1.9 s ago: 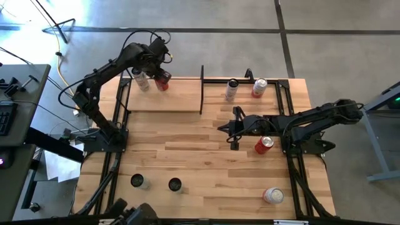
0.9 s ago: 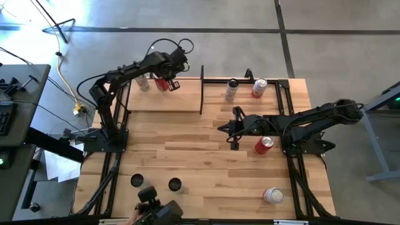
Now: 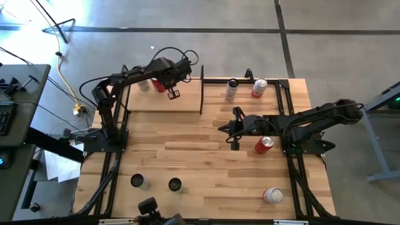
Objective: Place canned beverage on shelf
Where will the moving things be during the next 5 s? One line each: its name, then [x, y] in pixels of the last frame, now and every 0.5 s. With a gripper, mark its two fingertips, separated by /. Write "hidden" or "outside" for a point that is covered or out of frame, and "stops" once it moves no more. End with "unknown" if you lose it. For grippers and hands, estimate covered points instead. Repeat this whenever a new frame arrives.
robot's left gripper: [168, 82]/[168, 82] [156, 76]/[156, 76] [156, 74]/[157, 74] [158, 74]/[158, 74] stops

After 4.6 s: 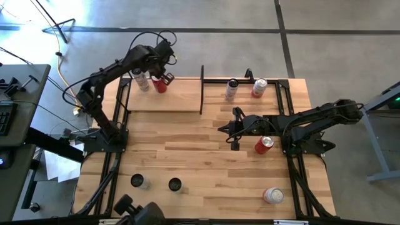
red soda can: [159, 83] [159, 83] [160, 83] [162, 83] [169, 82] [170, 84] [169, 85] [166, 82] [162, 80] stops
robot's left gripper: [160, 73]/[160, 73] [161, 73]/[161, 73] [160, 74]/[160, 74] [163, 75]/[163, 75] [166, 78]/[166, 78] [165, 73]/[165, 73] [178, 83]/[178, 83] [176, 75]/[176, 75] [170, 71]/[170, 71] [168, 70]/[168, 70] [170, 80]/[170, 80]

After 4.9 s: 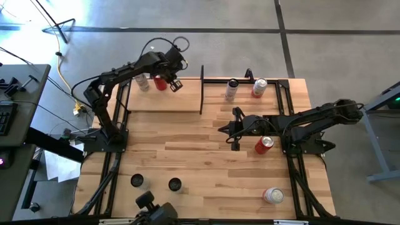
robot's left gripper: [172, 77]/[172, 77] [169, 78]/[169, 78] [166, 76]/[166, 76] [168, 77]/[168, 77] [176, 82]/[176, 82] [177, 107]/[177, 107] stops
robot's right gripper: [218, 130]/[218, 130] [218, 130]/[218, 130] [218, 130]/[218, 130] [218, 130]/[218, 130] [219, 129]/[219, 129] [232, 127]/[232, 126] [252, 91]/[258, 85] [255, 83]/[265, 77] stops

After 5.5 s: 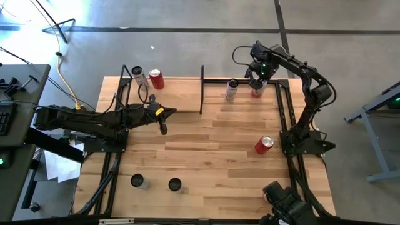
silver and red can: [259, 88] [260, 92] [250, 101] [221, 116] [201, 124] [192, 123] stops
robot's left gripper: [177, 109]/[177, 109] [177, 109]/[177, 109] [174, 108]/[174, 108] [171, 107]/[171, 107] [164, 107]/[164, 107] [160, 106]/[160, 106] [160, 106]/[160, 106] [160, 106]/[160, 106] [161, 108]/[161, 108] [165, 112]/[165, 112] [173, 113]/[173, 113]
robot's right gripper: [256, 88]/[263, 81] [257, 91]/[263, 85] [256, 100]/[262, 93] [232, 124]/[236, 114] [201, 121]/[203, 111] [195, 124]/[197, 115] [190, 126]/[192, 116] [187, 128]/[188, 114] [188, 122]/[188, 111] [183, 124]/[183, 124] [205, 124]/[205, 123]

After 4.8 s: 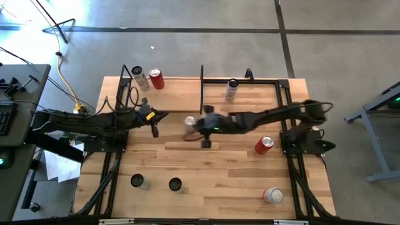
silver and red can: [191, 124] [191, 124] [191, 124] [191, 124] [191, 124] [189, 121] [184, 113] [180, 105] [176, 95] [173, 91] [172, 90]
robot's left gripper: [169, 113]/[169, 113] [181, 115]/[183, 119] [186, 114]/[194, 124] [187, 114]/[195, 124] [187, 114]/[195, 124] [188, 116]/[193, 124] [183, 110]/[188, 118] [177, 94]/[181, 102] [173, 85]/[176, 92] [170, 81]/[175, 90] [168, 77]/[174, 87]
robot's right gripper: [193, 127]/[193, 127] [217, 118]/[217, 118] stops

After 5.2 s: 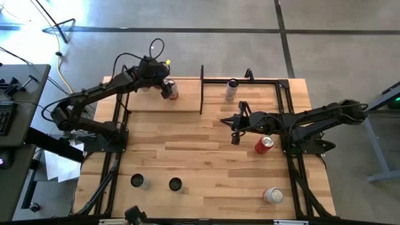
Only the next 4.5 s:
silver and red can: [171, 89] [171, 89] [171, 89] [172, 86] [172, 86] [171, 85] [172, 84] [172, 83] stops
robot's left gripper: [168, 73]/[174, 83] [172, 89]/[176, 94] [169, 94]/[169, 94] [169, 90]/[169, 90] [176, 97]/[176, 97] [175, 91]/[175, 91] [170, 92]/[170, 92] [165, 86]/[165, 86] [168, 86]/[168, 86] [177, 95]/[177, 95]

